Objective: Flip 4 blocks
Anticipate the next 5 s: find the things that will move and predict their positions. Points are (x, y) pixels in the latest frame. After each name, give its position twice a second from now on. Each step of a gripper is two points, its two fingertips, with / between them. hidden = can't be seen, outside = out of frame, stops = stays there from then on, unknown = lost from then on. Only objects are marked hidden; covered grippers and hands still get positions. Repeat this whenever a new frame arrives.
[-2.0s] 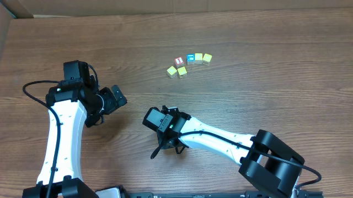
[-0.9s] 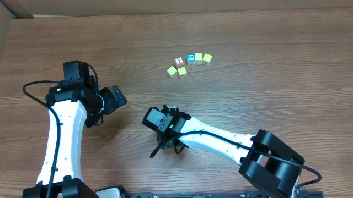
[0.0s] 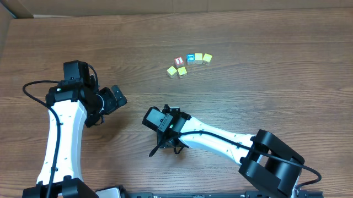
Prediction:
robot's right gripper: (165, 140)/(177, 139) (164, 139)/(176, 138) (163, 127)/(176, 125) (191, 117)/(191, 117) (186, 137)/(186, 137) (180, 139)/(180, 139) (182, 135)/(182, 135) (181, 138)/(181, 138) (179, 138)/(179, 138) (177, 139)/(177, 139) (182, 138)/(182, 138)

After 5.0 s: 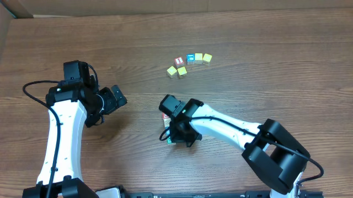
robot's right gripper: (182, 138)/(182, 138) (175, 121)/(175, 121) (222, 78)/(249, 80) (267, 62)/(294, 72) (271, 62)/(297, 72) (285, 46)/(316, 60) (317, 43)/(352, 61) (352, 70)/outside outside (338, 126)/outside (293, 106)/(325, 104)

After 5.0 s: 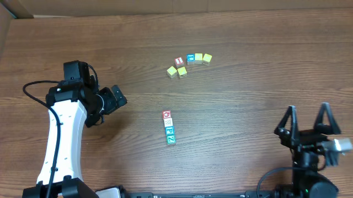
robot's left gripper: (101, 117)/(124, 101) (101, 117)/(124, 101) (101, 117)/(124, 101) (101, 117)/(124, 101) (101, 117)/(124, 101) (101, 117)/(124, 101) (94, 112)/(118, 96) (82, 115)/(109, 100) (72, 134)/(103, 121) (70, 126)/(103, 121) (66, 111)/(100, 113)
robot's right gripper: (293, 106)/(325, 104) (271, 109)/(301, 111) (269, 111)/(300, 110) stops

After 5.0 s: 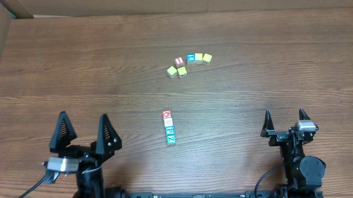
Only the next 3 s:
robot's left gripper: (66, 111)/(100, 113) (90, 110)/(117, 108) (102, 118)/(128, 115) stops

